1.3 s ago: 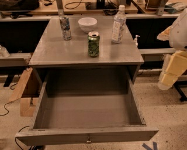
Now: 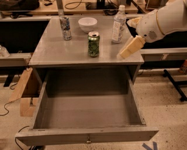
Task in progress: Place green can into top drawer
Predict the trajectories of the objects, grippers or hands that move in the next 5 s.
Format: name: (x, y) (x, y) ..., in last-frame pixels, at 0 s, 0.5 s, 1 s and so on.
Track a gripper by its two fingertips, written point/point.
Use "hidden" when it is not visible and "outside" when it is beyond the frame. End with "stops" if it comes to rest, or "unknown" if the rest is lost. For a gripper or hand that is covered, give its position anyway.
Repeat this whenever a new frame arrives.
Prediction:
green soda can: (93, 44) (93, 44) (93, 44) (93, 44) (93, 44) (93, 44) (89, 45) (84, 49) (83, 62) (84, 79) (88, 90)
robot gripper with yellow fingers: (119, 57)/(128, 22) (108, 56)/(120, 27) (103, 55)/(116, 30) (96, 54)/(110, 29) (90, 52)/(104, 30) (85, 49)/(95, 34) (81, 46)/(85, 38) (75, 49)/(81, 41) (73, 63)/(79, 53) (75, 80)/(80, 70) (79, 92)/(84, 82)

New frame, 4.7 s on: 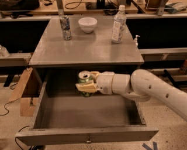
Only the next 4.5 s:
green soda can: (86, 84) (87, 90) (85, 91) (82, 93) (78, 94) (76, 95) (77, 96) stops
robot gripper with yellow fingers: (76, 86)/(82, 76) (78, 92)/(84, 82) (77, 93)/(82, 84) (74, 95)/(78, 85) (71, 97)/(75, 86) (69, 100)/(74, 86) (70, 104)/(77, 82) (71, 107)/(81, 78) (83, 116)/(91, 81) (105, 105)/(109, 66)

